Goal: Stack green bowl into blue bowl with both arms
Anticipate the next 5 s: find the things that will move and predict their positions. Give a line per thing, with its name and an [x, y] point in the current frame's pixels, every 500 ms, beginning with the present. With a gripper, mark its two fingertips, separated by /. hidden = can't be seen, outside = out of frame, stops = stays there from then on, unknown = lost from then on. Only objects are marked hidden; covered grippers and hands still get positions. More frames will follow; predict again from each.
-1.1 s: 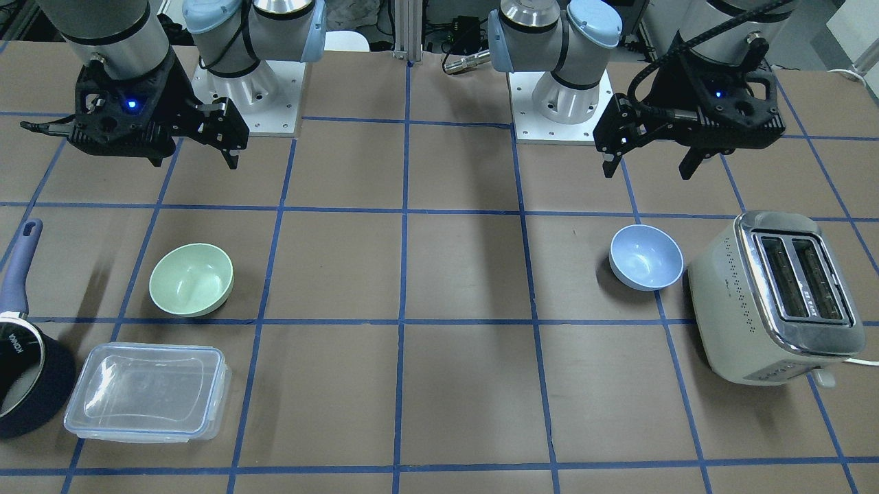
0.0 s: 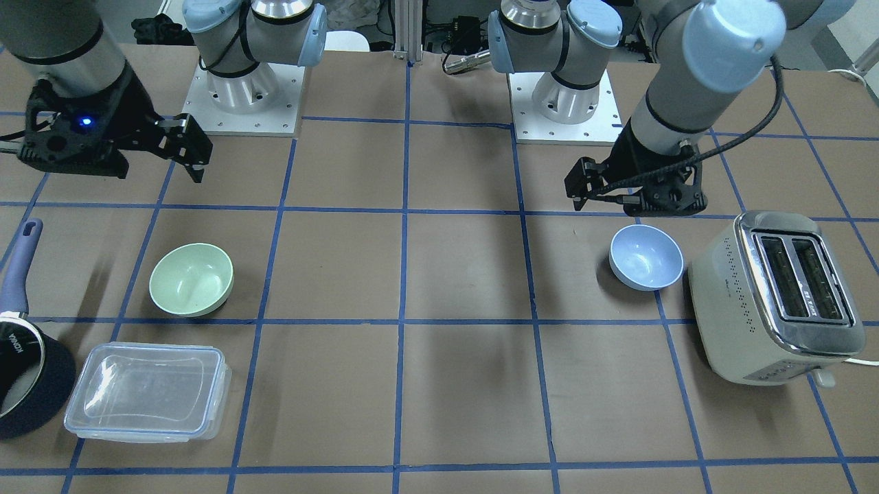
green bowl: [191, 279] [191, 279] [191, 279] [191, 279] [189, 277] [184, 273] [179, 269] [172, 270] [166, 271] [207, 276] [312, 283]
blue bowl: [646, 257] [646, 257] [646, 257] [646, 257] [624, 262] [548, 281] [472, 299] [447, 302] [422, 304] [408, 306] [408, 306]
robot's left gripper: [635, 205]/[578, 207] [628, 228]/[580, 232] [625, 241]/[581, 245] [621, 248]/[587, 250] [606, 254]/[603, 254] [545, 275]/[542, 275] [437, 292]/[434, 292] [388, 298]/[386, 298] [388, 299]/[359, 298] [478, 309]/[421, 301] [602, 266]/[540, 257]
robot's right gripper: [196, 178]/[127, 174] [114, 224]/[50, 220] [135, 247]/[79, 246] [162, 273]/[112, 273] [180, 279]/[136, 279] [175, 278]/[158, 279] [154, 271]/[151, 271] [127, 270]/[124, 270] [125, 271]/[123, 271] [161, 280]/[158, 281] [285, 282]/[283, 283]

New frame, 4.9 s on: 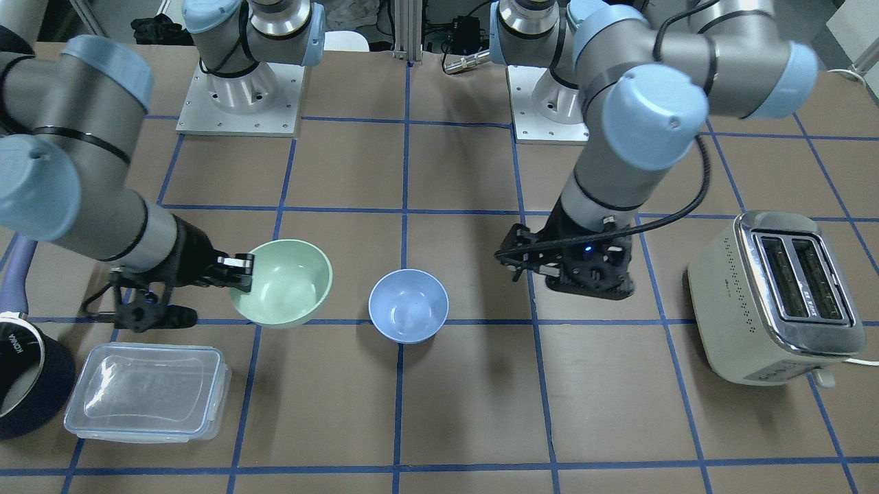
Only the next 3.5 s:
green bowl: [282, 283] [387, 283] [404, 290] [406, 298] stops
robot's left gripper: [574, 285]/[513, 277] [640, 223]/[573, 215] [646, 193]/[579, 190] [662, 188]/[592, 185] stops
robot's right gripper: [248, 284]/[246, 284] [357, 280]/[354, 280] [378, 287]/[375, 287] [385, 290]/[365, 290] [350, 276]/[295, 273] [260, 203]/[196, 197] [251, 172]/[185, 165] [252, 168]/[185, 161]

